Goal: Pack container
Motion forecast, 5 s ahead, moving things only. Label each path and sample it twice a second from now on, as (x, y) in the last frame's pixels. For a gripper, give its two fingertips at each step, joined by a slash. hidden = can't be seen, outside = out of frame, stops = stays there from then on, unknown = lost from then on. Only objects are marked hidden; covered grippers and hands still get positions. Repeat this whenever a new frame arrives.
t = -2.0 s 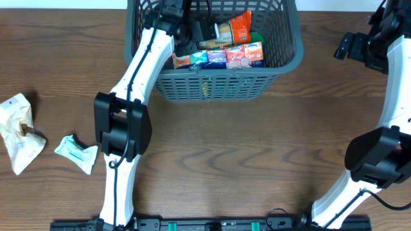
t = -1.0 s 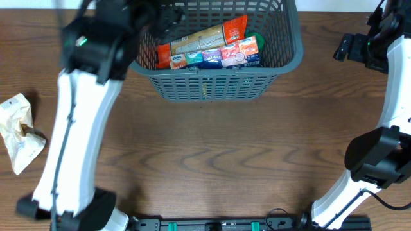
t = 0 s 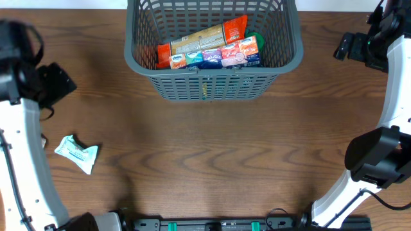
small teal packet: (77, 153) (77, 153) (77, 153) (79, 153) (87, 151) hidden hidden hidden hidden hidden (173, 35)
robot's left gripper: (23, 113)/(60, 88) (56, 152)/(82, 126) (67, 162)/(89, 137) (72, 161)/(92, 137) (83, 146)/(89, 138) (69, 49)/(70, 49) outside (185, 5)/(185, 5) (182, 29)/(185, 36) (175, 7)/(188, 30) outside/(123, 15)
robot's right gripper: (340, 54)/(374, 64) (339, 54)/(374, 64) (339, 57)/(373, 66) (338, 59)/(372, 68) (338, 59)/(372, 68) (338, 59)/(372, 68) (338, 59)/(372, 69) (338, 60)/(372, 69) stops

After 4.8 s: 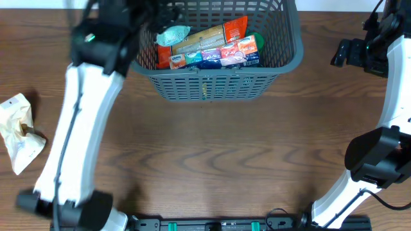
cream paper pouch: (20, 133) (20, 133) (20, 133) (20, 133) (20, 133) (20, 133) (21, 132) (32, 127) (84, 78) (150, 36) (190, 14)
robot's left gripper: outside/(170, 0) outside/(34, 47) outside/(9, 93) outside/(30, 108) (5, 134)/(38, 120) (6, 143)/(37, 128) (12, 137)/(35, 127) (34, 132)/(36, 131) (66, 33)/(67, 33) (172, 9)/(173, 10) (192, 35)/(192, 35)

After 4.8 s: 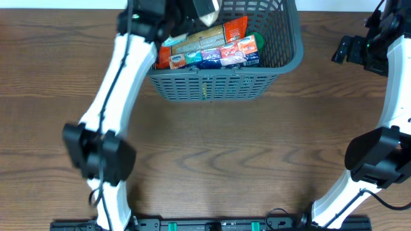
cream paper pouch: (190, 10) (189, 20) (188, 30) (187, 39) stops
robot's left gripper: (190, 8)/(190, 9) (189, 37)/(193, 48) outside/(185, 18) (62, 1)/(109, 8) (74, 62)/(117, 65) (83, 119)/(124, 118) (83, 122)/(124, 122) stops
robot's right gripper: (338, 59)/(372, 69) (337, 60)/(372, 70) (339, 55)/(373, 64) (336, 26)/(371, 33) (338, 27)/(384, 32) (307, 107)/(347, 109) (305, 135)/(345, 137) (304, 144)/(344, 147) (301, 141)/(339, 142) (288, 129)/(324, 126) (285, 134)/(321, 131)

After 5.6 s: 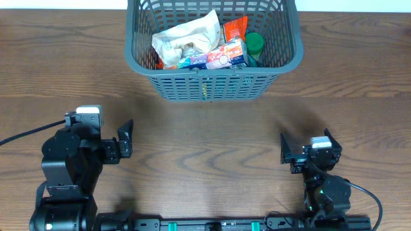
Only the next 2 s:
robot's left gripper: (84, 123)/(124, 122) (99, 129)/(139, 137) (116, 124)/(150, 134) stops

